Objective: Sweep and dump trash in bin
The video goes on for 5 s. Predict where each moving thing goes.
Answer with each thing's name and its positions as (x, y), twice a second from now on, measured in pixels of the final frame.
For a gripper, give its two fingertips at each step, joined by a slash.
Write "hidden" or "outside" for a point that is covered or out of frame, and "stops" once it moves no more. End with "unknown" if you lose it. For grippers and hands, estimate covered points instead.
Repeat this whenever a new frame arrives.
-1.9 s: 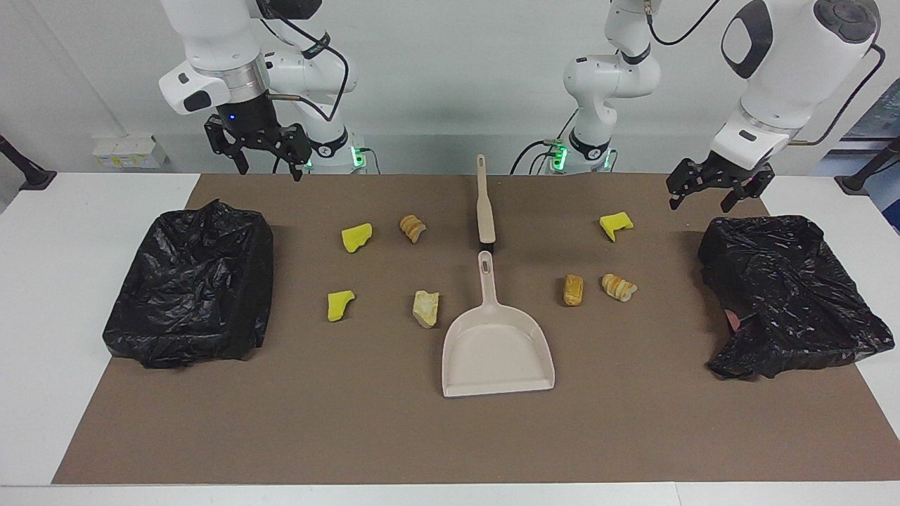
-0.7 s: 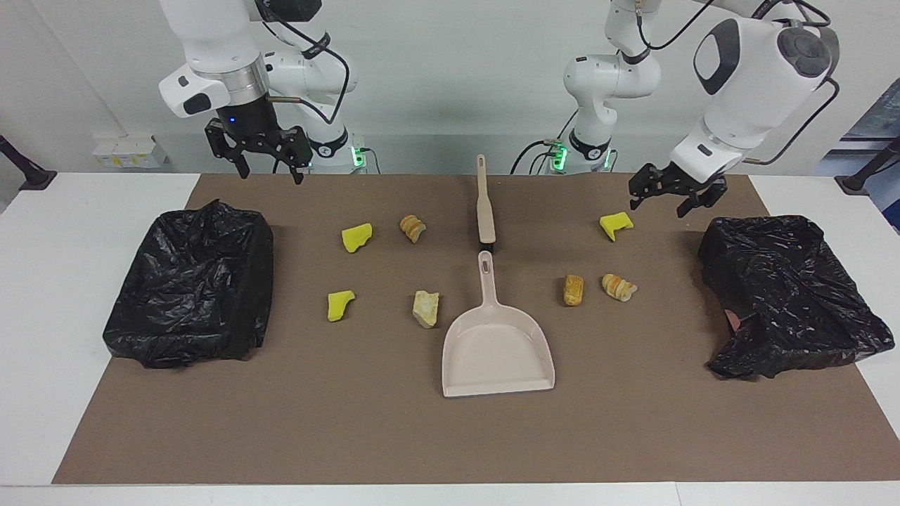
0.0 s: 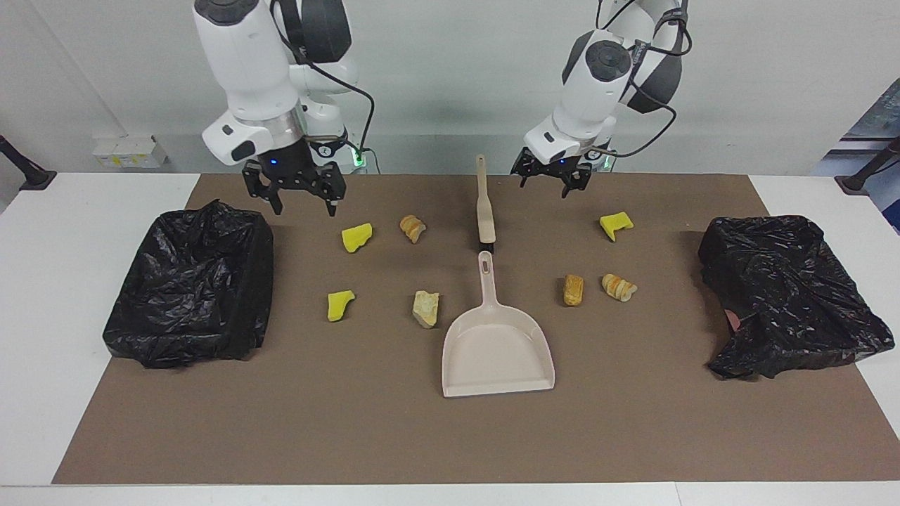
beige dustpan: (498, 339) (498, 339) (498, 339) (498, 339) (498, 339) (496, 341) (502, 332) (504, 315) (491, 296) (482, 294) (482, 299)
beige hand brush: (485, 208) hidden hidden hidden (512, 219) (542, 231) (578, 235) (610, 214) (621, 198) (615, 206) (610, 233)
yellow sponge piece: (616, 224) (616, 224) (616, 224) (616, 224) (616, 224) (616, 224) (616, 224) (616, 224) (616, 224) (606, 230) (594, 251)
robot's left gripper: (522, 184)/(560, 194) (487, 176)/(522, 184) (465, 180)/(497, 184) (473, 185)/(486, 186) (489, 196)/(498, 196) (529, 203)/(539, 202) (560, 202)/(570, 201) (585, 196)/(592, 190) (589, 177)/(595, 169) (581, 193)/(587, 186) (580, 219)/(586, 213)
robot's right gripper: (286, 214)/(336, 215) (390, 250)/(435, 249) (453, 267)/(495, 266) (469, 277)/(508, 274) (468, 274)/(499, 272) (476, 274)/(489, 273) (471, 265)/(484, 263) (443, 261)/(453, 253) (417, 281)/(418, 269) (415, 291)/(415, 280) (416, 300)/(416, 288)

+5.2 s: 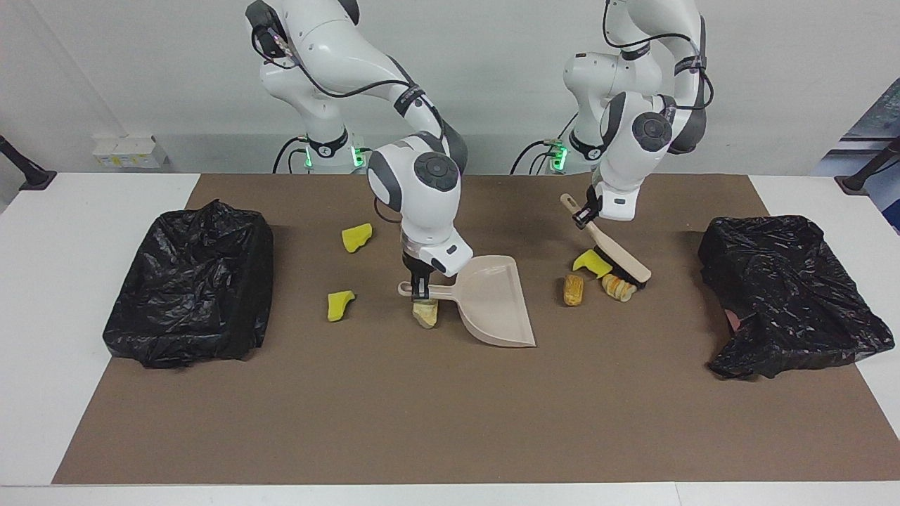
beige dustpan: (482, 299) (482, 301) (482, 302) (478, 309) (454, 321) (382, 307) (285, 273) (202, 253) (157, 251) (156, 244) (156, 231)
beige hand brush: (610, 246) (596, 261) (546, 274) (523, 275) (534, 260) (526, 233) (512, 217) stops
yellow sponge piece: (592, 263) (574, 273) (520, 284) (485, 284) (461, 292) (394, 277) (300, 244) (221, 225) (184, 225) (202, 231) (216, 235)
golden brown nugget: (574, 290) (570, 292) (513, 304) (473, 311) (443, 321) (371, 306) (273, 273) (193, 252) (158, 251) (189, 256) (206, 258)
orange-striped croissant piece: (619, 287) (596, 301) (540, 312) (498, 318) (468, 330) (398, 316) (300, 283) (219, 263) (181, 262) (203, 271) (218, 276)
robot's left gripper: (580, 228)/(587, 222) (572, 237)/(580, 235) (523, 247)/(532, 245) (493, 242)/(502, 242) (532, 233)/(542, 232) (510, 198)/(519, 197) (493, 193)/(502, 192) (496, 199)/(527, 192) (537, 208)/(572, 202) (591, 229)/(630, 224) (654, 220)/(697, 218)
robot's right gripper: (416, 300)/(416, 289) (416, 300)/(415, 289) (415, 301)/(415, 289) (412, 303)/(413, 291) (385, 311)/(388, 298) (303, 294)/(308, 281) (182, 257)/(188, 244) (100, 228)/(109, 216) (51, 216)/(59, 204) (76, 204)/(83, 191) (55, 160)/(65, 148)

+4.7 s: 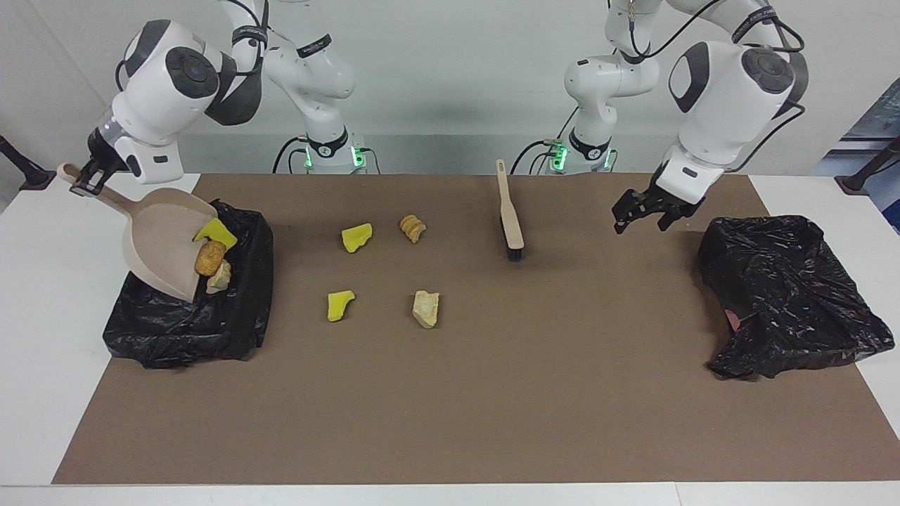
beige dustpan: (159, 239) (154, 225) (211, 245) (310, 294) (397, 338) (472, 363) (519, 367) (528, 361) stops
robot's left gripper: (621, 230)/(661, 227) (661, 215)/(705, 213) (673, 211)/(718, 208) (676, 202)/(722, 199) (685, 195)/(732, 195) (685, 192)/(732, 192) (684, 190)/(731, 190) (673, 186)/(720, 188) (670, 186)/(716, 188) (627, 213)/(673, 216) (566, 245)/(610, 246)
robot's right gripper: (76, 191)/(84, 178) (50, 146)/(60, 135) (124, 177)/(135, 169) (245, 211)/(260, 205) (364, 254)/(380, 251) (454, 286)/(469, 286) (504, 291)/(518, 291) (515, 291)/(529, 290) (510, 268)/(537, 266) (497, 204)/(524, 202) (494, 174)/(519, 172)

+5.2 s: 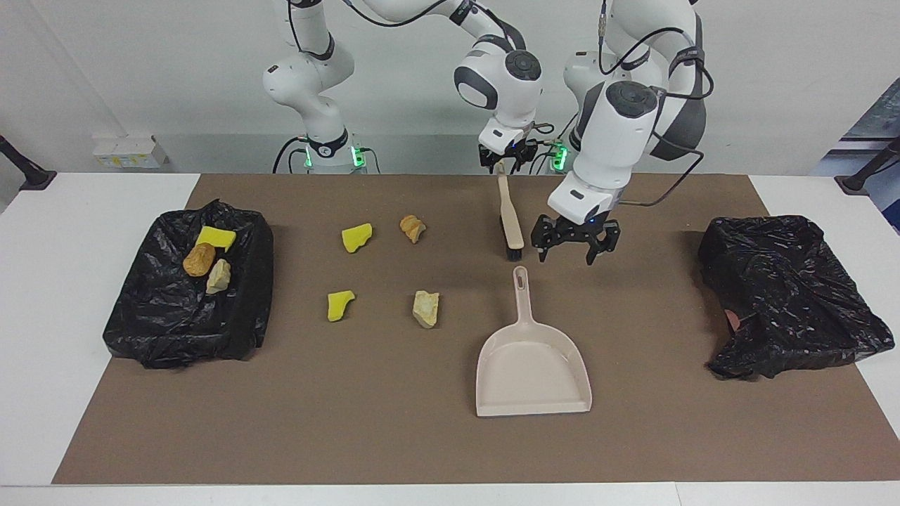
beige dustpan: (532, 358) (532, 358) (532, 358) (532, 362) (546, 365) (559, 351) (560, 323) (539, 298) (501, 282) (485, 270) (485, 273)
beige hand brush: (510, 215) (510, 215) (510, 215) (501, 205) (439, 194) (376, 205) (345, 208) (361, 207) (401, 229) (382, 259) (315, 287)
yellow sponge piece: (357, 236) (357, 236) (357, 236) (357, 236) (357, 236) (357, 236) (357, 236) (370, 240) (411, 256) (413, 266) (413, 266)
robot's left gripper: (545, 259)/(588, 261) (518, 290)/(559, 293) (505, 294)/(541, 296) (518, 299)/(531, 299) (538, 299)/(552, 301) (586, 282)/(600, 288) (615, 269)/(626, 279) (599, 260)/(606, 271) (558, 255)/(562, 265) (543, 246)/(546, 257) (542, 245)/(547, 255)
robot's right gripper: (492, 172)/(517, 170) (489, 178)/(513, 176) (496, 179)/(512, 178) (498, 173)/(507, 173) (444, 156)/(453, 157) (393, 163)/(402, 167) (369, 169)/(377, 173) (381, 169)/(389, 173) (417, 187)/(426, 189) (394, 211)/(404, 214) (327, 236)/(337, 238)

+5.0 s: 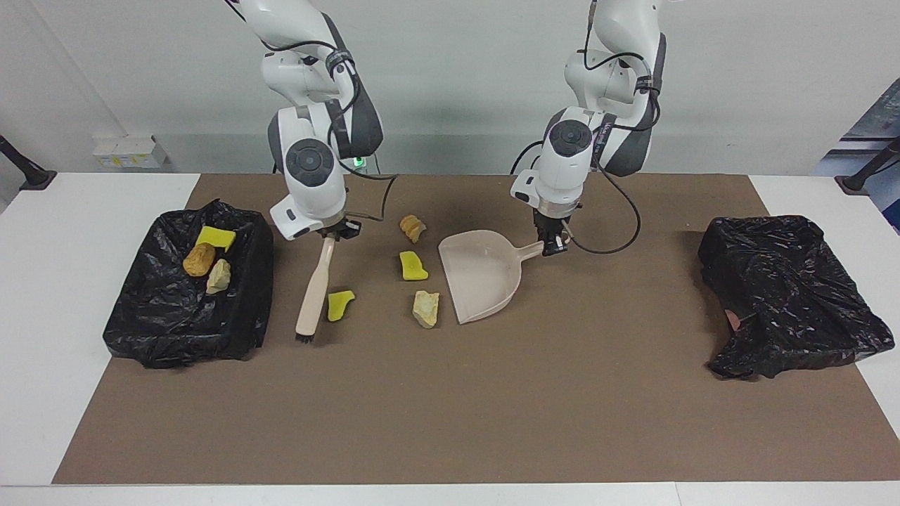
beige dustpan: (485, 273) (485, 276) (482, 274) (479, 271) (481, 265) (485, 256) (480, 247) (480, 247) (485, 256) (495, 266) (534, 283)
beige hand brush: (315, 287) (353, 290) (425, 272) (442, 245) (407, 226) (381, 212) (420, 216) (457, 212) (446, 209) (443, 209) (454, 206)
yellow sponge piece: (413, 266) (413, 266) (415, 264) (416, 263) (416, 263) (416, 263) (425, 268) (451, 267) (463, 273) (472, 282) (514, 301)
yellow sponge piece: (339, 304) (371, 298) (441, 279) (477, 261) (478, 255) (481, 247) (475, 240) (484, 239) (491, 246) (499, 256) (540, 272)
brown croissant piece: (412, 228) (412, 228) (412, 228) (412, 228) (412, 228) (412, 228) (439, 235) (471, 236) (471, 245) (477, 253) (516, 268)
pale bread chunk: (426, 308) (427, 308) (456, 298) (492, 283) (488, 277) (487, 268) (481, 261) (481, 261) (488, 268) (499, 278) (542, 297)
robot's left gripper: (542, 245)/(547, 255) (540, 243)/(546, 253) (536, 238)/(542, 248) (533, 239)/(538, 248) (539, 241)/(543, 251) (540, 237)/(542, 247) (533, 230)/(534, 239) (531, 232)/(533, 241) (539, 237)/(542, 246) (549, 245)/(552, 254) (594, 263)/(599, 273)
robot's right gripper: (327, 236)/(337, 238) (342, 244)/(352, 244) (415, 233)/(425, 231) (428, 201)/(438, 198) (400, 183)/(410, 184) (397, 172)/(405, 175) (419, 178)/(428, 179) (441, 171)/(450, 169) (432, 163)/(442, 162) (429, 163)/(440, 162) (441, 162)/(451, 161)

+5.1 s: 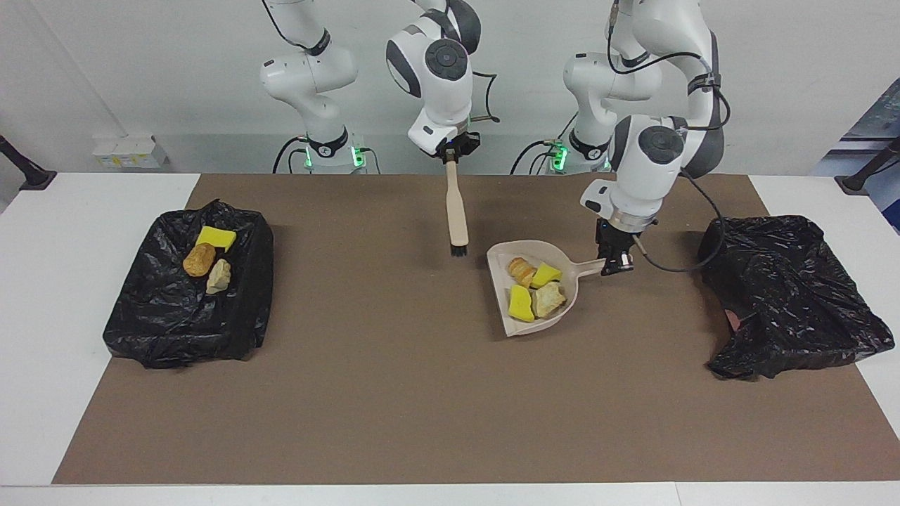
beige dustpan: (540, 285) (599, 282) (668, 258) (735, 238) (791, 238) (838, 253) (842, 257) (863, 243) (863, 235) (799, 268) (776, 275)
beige hand brush: (456, 205) (493, 202) stops
yellow sponge piece: (520, 304) (581, 299) (653, 275) (722, 253) (774, 253) (816, 270) (769, 292) (769, 290) (769, 290) hidden hidden
yellow sponge piece: (546, 274) (604, 270) (671, 249) (739, 229) (794, 226) (838, 238) (802, 259) (773, 264) (775, 264) hidden hidden
brown croissant piece: (522, 270) (577, 264) (644, 240) (710, 220) (763, 220) (804, 235) (764, 256) (748, 260) (748, 260) hidden hidden
pale bread chunk: (548, 299) (610, 297) (681, 275) (750, 253) (805, 250) (849, 263) (800, 290) (807, 292) (810, 295) hidden hidden
robot's left gripper: (603, 264)/(607, 274) (667, 262)/(673, 274) (733, 240)/(740, 252) (808, 216)/(817, 227) (875, 203)/(885, 214) outside outside outside outside (869, 199)/(886, 208) (800, 218)/(817, 225)
robot's right gripper: (446, 161)/(456, 161) (485, 162)/(495, 162) (485, 167)/(494, 167) (477, 169)/(499, 169) (457, 198)/(492, 202) (389, 224)/(429, 231) (306, 186)/(353, 189) (249, 141)/(298, 151) (242, 141)/(292, 150) (228, 143)/(277, 152) (219, 146)/(268, 154)

